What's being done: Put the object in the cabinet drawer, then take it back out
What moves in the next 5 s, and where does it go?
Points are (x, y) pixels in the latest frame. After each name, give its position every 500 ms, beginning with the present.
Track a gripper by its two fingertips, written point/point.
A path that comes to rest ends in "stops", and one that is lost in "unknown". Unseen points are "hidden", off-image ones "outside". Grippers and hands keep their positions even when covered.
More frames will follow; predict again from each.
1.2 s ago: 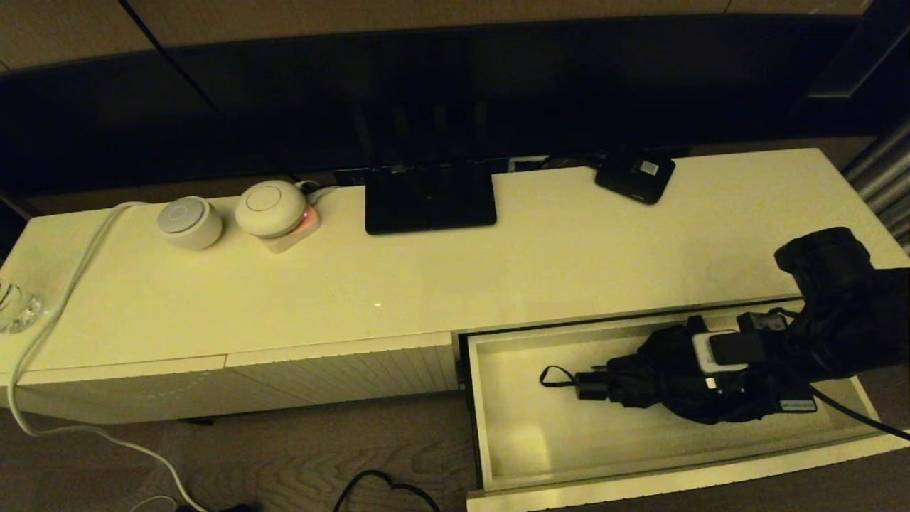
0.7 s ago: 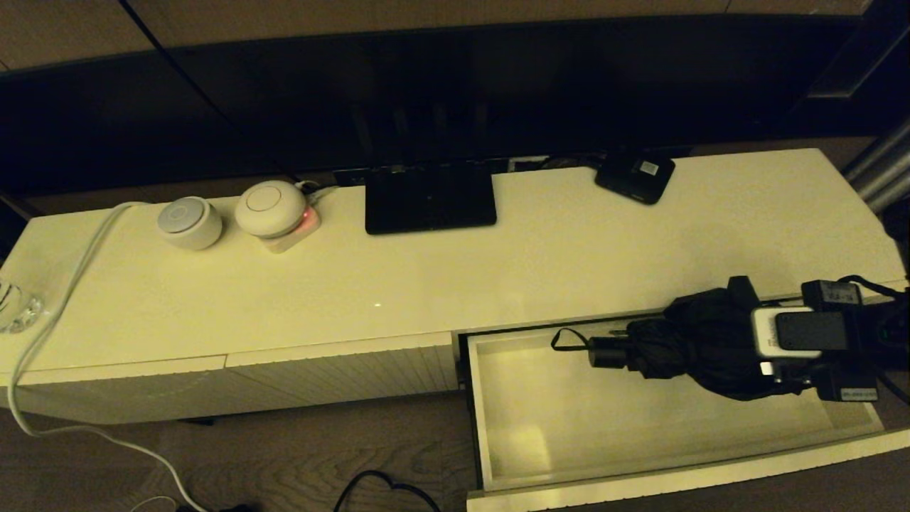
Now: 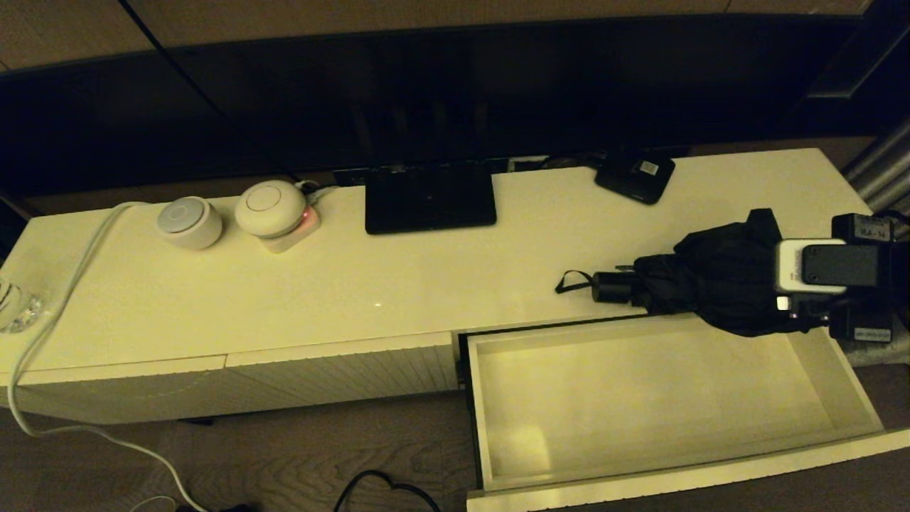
black folding umbrella: (719, 279) (695, 254) (688, 246) stops
white cabinet drawer: (665, 404) (665, 404) (665, 404) (665, 404) (665, 404) (665, 404) (665, 404) (665, 404) (661, 392) (651, 365) (639, 333)
robot's right gripper: (770, 283)/(770, 280) (729, 251)/(730, 248) (722, 260)/(724, 231) (739, 286)/(741, 224) (773, 308)/(773, 246) (777, 432)/(776, 429) outside outside (733, 465)/(733, 463) (712, 420)/(712, 419) (692, 380)/(692, 378)

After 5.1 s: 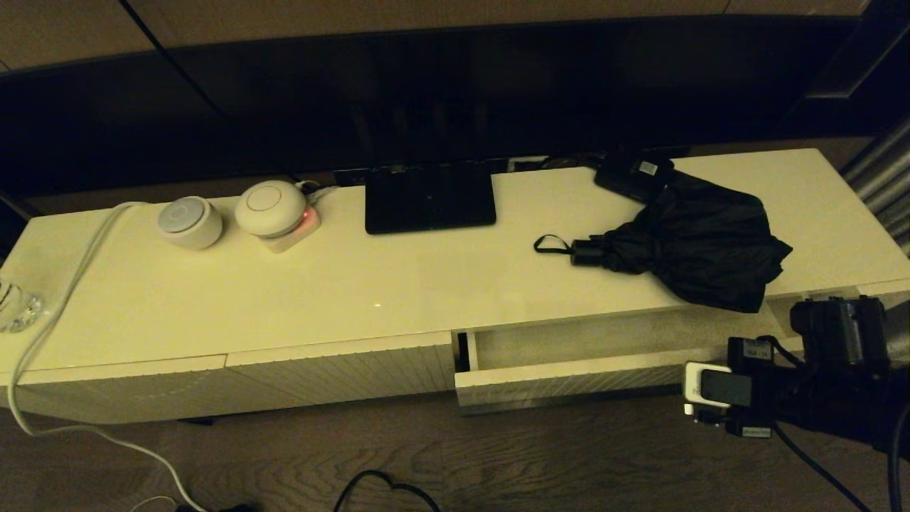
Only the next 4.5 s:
white cabinet drawer: (637, 329) (628, 304) (624, 296) stops
robot's right gripper: (689, 375)/(690, 373) (680, 337)/(680, 336) (679, 323)/(680, 321) (734, 341)/(735, 339) (889, 421)/(890, 419) outside outside outside outside outside

